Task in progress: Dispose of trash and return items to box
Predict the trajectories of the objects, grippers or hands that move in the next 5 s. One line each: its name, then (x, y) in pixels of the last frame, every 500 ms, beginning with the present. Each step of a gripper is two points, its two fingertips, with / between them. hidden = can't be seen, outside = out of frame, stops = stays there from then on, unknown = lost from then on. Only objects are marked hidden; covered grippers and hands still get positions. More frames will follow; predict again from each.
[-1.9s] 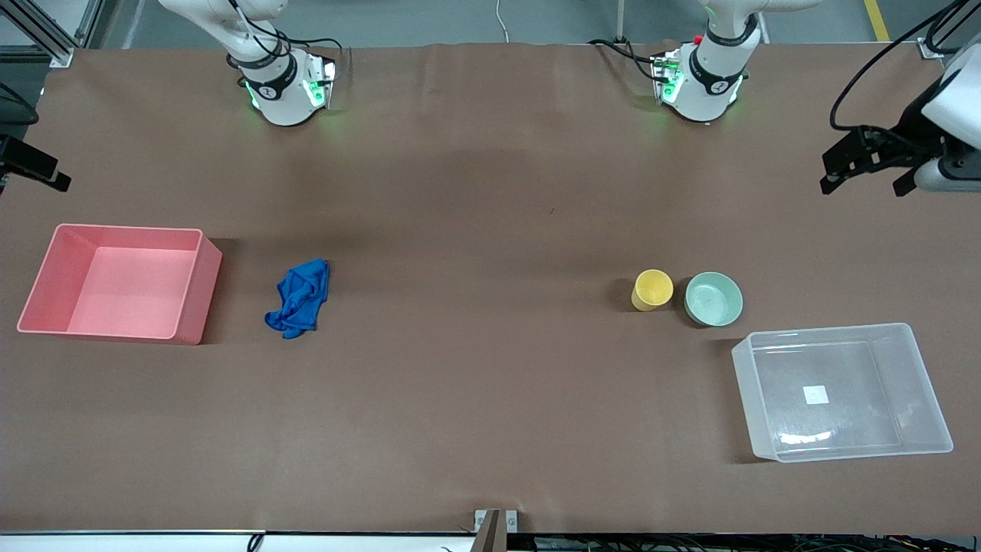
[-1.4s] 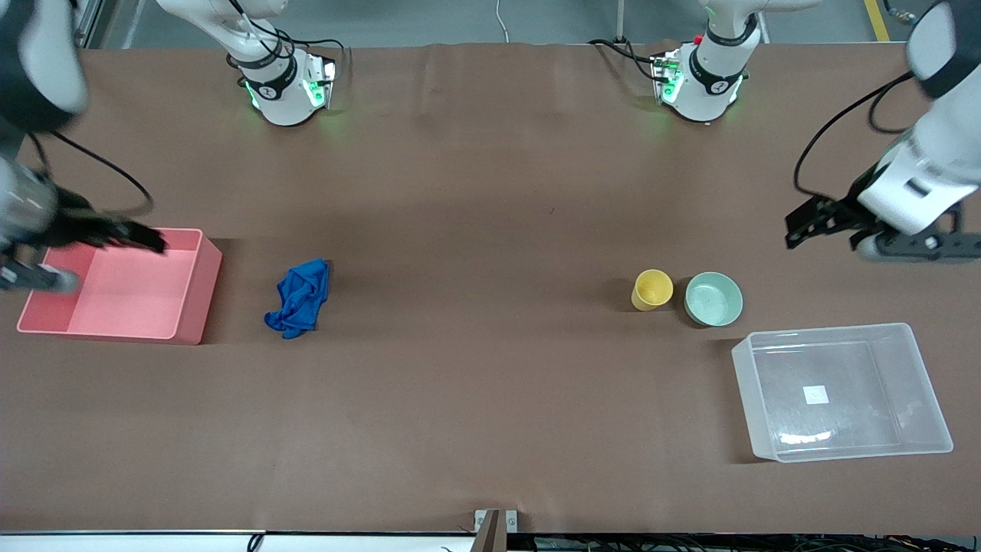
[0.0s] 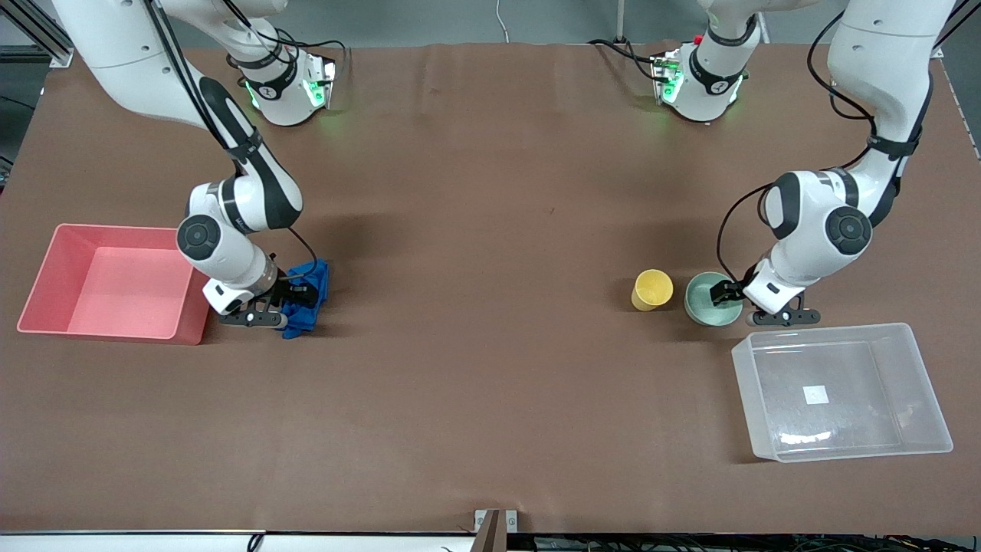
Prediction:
blue cloth: (300, 297) (262, 282) (223, 266) (144, 266) (110, 282) (158, 285) stops
green bowl: (713, 299) (710, 302) (708, 304) (727, 312) (774, 339) (811, 379) (807, 397) (791, 403) stops
robot's left gripper: (716, 303)/(751, 302) (718, 304)/(732, 304) (725, 307)/(727, 306) (745, 314)/(747, 314) (807, 350)/(809, 350) (840, 389)/(841, 390) (830, 408)/(832, 408) (816, 411)/(834, 413) (822, 389)/(872, 397) (734, 306)/(779, 315) (668, 286)/(708, 292)
robot's right gripper: (276, 302)/(311, 303) (297, 301)/(304, 302) (253, 275)/(260, 276) (114, 264)/(122, 264) (107, 289)/(113, 289) (127, 283)/(154, 280) (77, 259)/(126, 266) outside/(53, 209) outside/(39, 195) outside/(41, 186) outside/(43, 185)

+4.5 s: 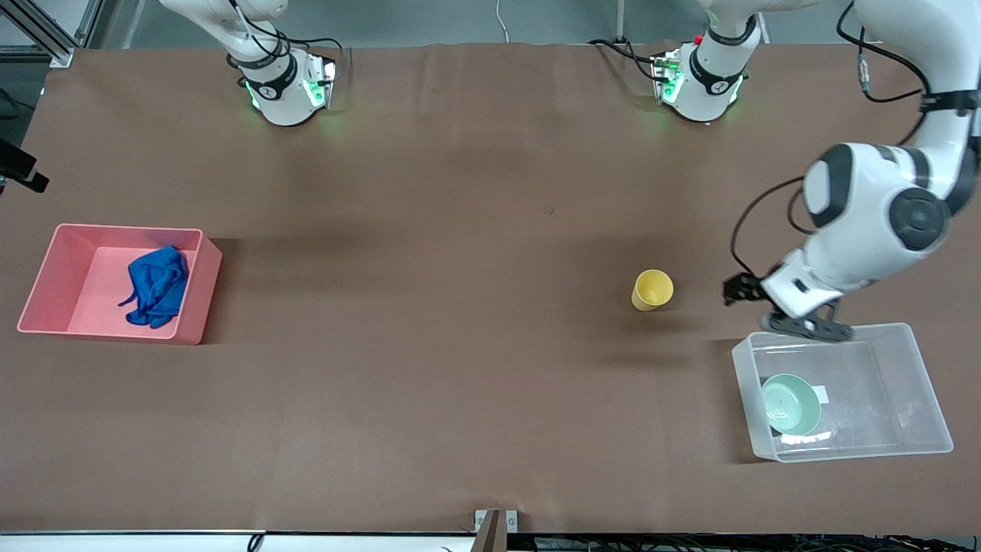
yellow cup: (651, 290) (651, 290) (651, 290) (649, 291) (681, 312) (739, 345) (801, 377) (811, 383) (804, 394) stops
robot's left gripper: (727, 302)/(771, 310) (666, 286)/(706, 292) (648, 289)/(676, 295) (659, 295)/(660, 295) (673, 317)/(675, 317) (758, 353)/(760, 353) (821, 385)/(823, 385) (824, 392)/(826, 392) (817, 404)/(834, 407) (821, 377)/(875, 389) (820, 273)/(883, 284)

